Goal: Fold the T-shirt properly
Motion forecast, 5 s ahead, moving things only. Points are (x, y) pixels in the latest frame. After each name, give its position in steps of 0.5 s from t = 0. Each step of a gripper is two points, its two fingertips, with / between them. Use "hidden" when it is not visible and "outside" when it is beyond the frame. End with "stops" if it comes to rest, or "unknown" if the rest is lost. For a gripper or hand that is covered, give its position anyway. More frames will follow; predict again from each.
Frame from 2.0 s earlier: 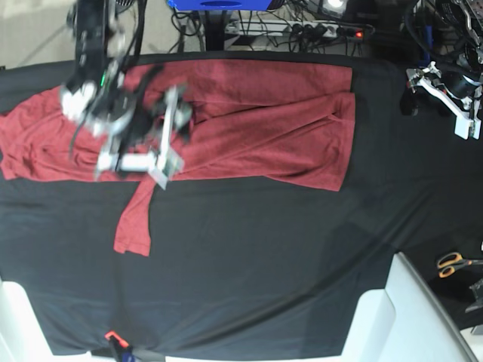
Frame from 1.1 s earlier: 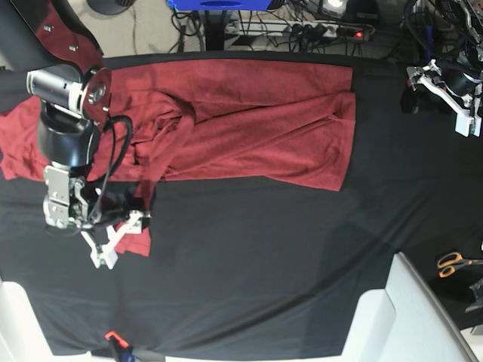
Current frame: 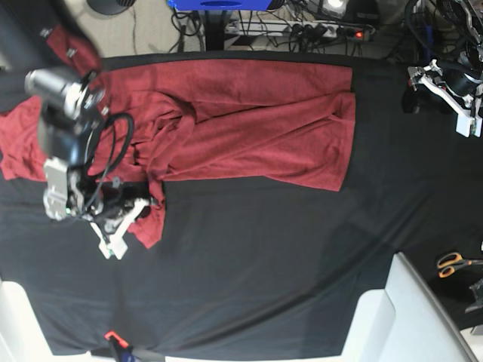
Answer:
red long-sleeved T-shirt: (183, 126) (184, 125) (185, 124) (185, 124) (185, 124) (185, 124) (185, 124) (186, 123) (220, 123) (198, 123) (181, 124)
robot's left gripper: (441, 112)/(409, 110) (439, 111)/(407, 110) (438, 110)/(406, 110) (434, 113)/(402, 110) (412, 130)/(383, 127) (364, 121)/(338, 119) (338, 122)/(311, 121) (316, 120)/(315, 119) (391, 132)/(389, 132) (300, 129)/(298, 128) (226, 126)/(225, 124)
robot's right gripper: (147, 215)/(147, 215) (154, 193)/(153, 194) (225, 143)/(225, 144) (260, 117)/(256, 122) (220, 126)/(185, 159) (204, 128)/(168, 158) (204, 126)/(168, 156) (194, 122)/(158, 149) (185, 122)/(147, 148) (185, 123)/(148, 149) (154, 136)/(114, 156)

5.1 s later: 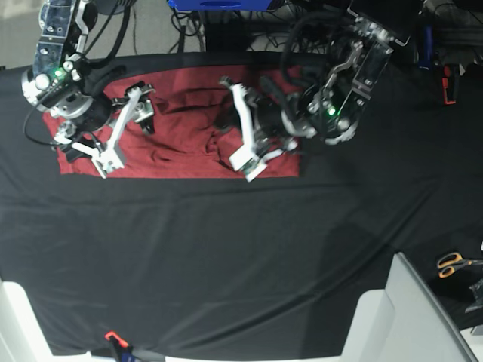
robot's left gripper: (219, 131)/(217, 129) (204, 132)/(202, 131) (204, 142)/(189, 129) (171, 154)/(155, 139) (350, 170)/(350, 170) (429, 121)/(429, 121) (428, 121)/(428, 121) (429, 121)/(429, 121) (408, 116)/(408, 116) (402, 117)/(402, 116) (402, 116)/(402, 116)
robot's right gripper: (148, 138)/(108, 157) (144, 137)/(105, 156) (144, 137)/(105, 156) (127, 146)/(87, 161) (168, 145)/(160, 152) (254, 110)/(253, 111) (259, 110)/(259, 110) (216, 123)/(215, 123) (173, 137)/(172, 137) (220, 110)/(186, 124) (208, 115)/(191, 122)

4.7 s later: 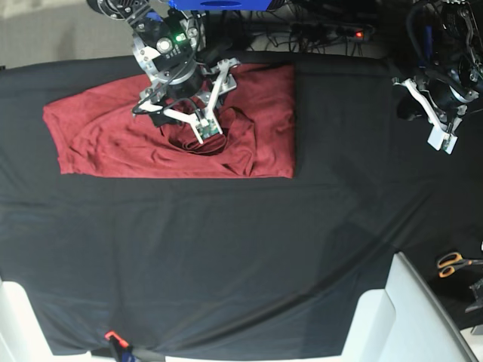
robot's left gripper: (402, 116)/(402, 116) (402, 116)/(402, 116) (402, 116)/(402, 116) (401, 116)/(401, 116) (401, 119)/(401, 119) (401, 119)/(400, 119) (406, 120)/(406, 120) (342, 98)/(342, 98) (304, 112)/(304, 112) (278, 111)/(278, 111) (269, 121)/(269, 121)
robot's right gripper: (219, 110)/(186, 125) (207, 117)/(199, 120) (182, 119)/(181, 120) (179, 103)/(177, 104) (161, 103)/(160, 104) (174, 92)/(162, 94) (181, 115)/(157, 121) (161, 134)/(160, 134) (96, 141)/(96, 141) (94, 122)/(94, 122) (96, 119)/(96, 119)

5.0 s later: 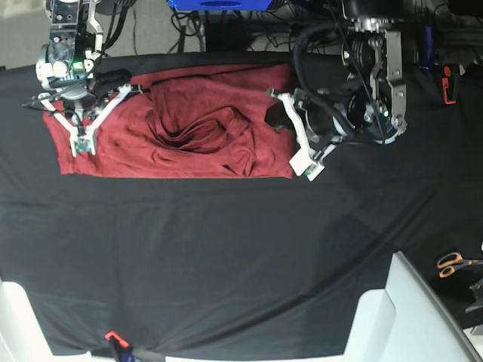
robot's left gripper: (269, 121)/(269, 121) (260, 130)/(260, 130) (254, 126)/(254, 126) (239, 125)/(239, 125) (225, 163)/(225, 163) (407, 141)/(407, 141) (441, 94)/(441, 94) stops
robot's right gripper: (96, 119)/(96, 119) (97, 121)/(96, 121) (96, 123)/(95, 124) (78, 121)/(77, 121) (92, 124)/(91, 124) (202, 127)/(190, 136) (233, 106)/(215, 134) (256, 84)/(243, 115) (268, 85)/(257, 109) (250, 105)/(237, 128) (243, 108)/(238, 117)

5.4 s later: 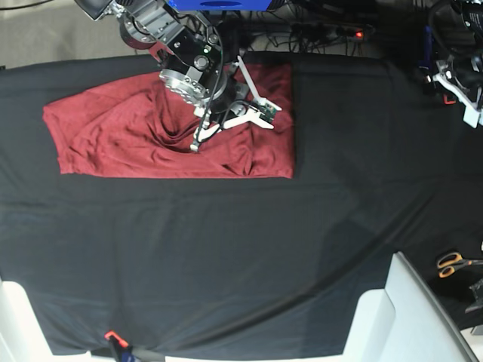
robot's right gripper: (243, 117)/(242, 118) (237, 113)/(230, 126) (234, 125)/(233, 126) (212, 155)/(211, 156) (204, 177)/(203, 178) (172, 199)/(170, 202) (173, 155)/(151, 172) (164, 153)/(140, 160) (172, 143)/(148, 148) (161, 137)/(161, 137) (162, 124)/(161, 125)

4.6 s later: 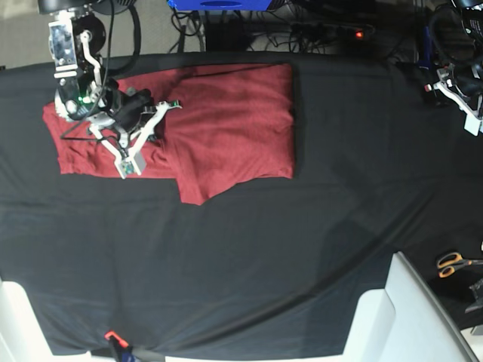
robot's left gripper: (427, 102)/(427, 102) (427, 103)/(427, 103) (427, 103)/(427, 103) (427, 103)/(427, 103) (427, 103)/(427, 103) (427, 103)/(427, 103) (427, 103)/(427, 103) (424, 93)/(424, 93) (423, 94)/(423, 94) (421, 94)/(421, 94) (399, 96)/(399, 96)
robot's right gripper: (161, 139)/(160, 139) (161, 119)/(161, 120) (151, 111)/(151, 111) (142, 117)/(142, 117) (152, 108)/(152, 108) (158, 104)/(145, 107) (155, 127)/(140, 131) (71, 161)/(41, 156) (47, 150)/(30, 133) (93, 140)/(69, 132) (112, 135)/(97, 132)

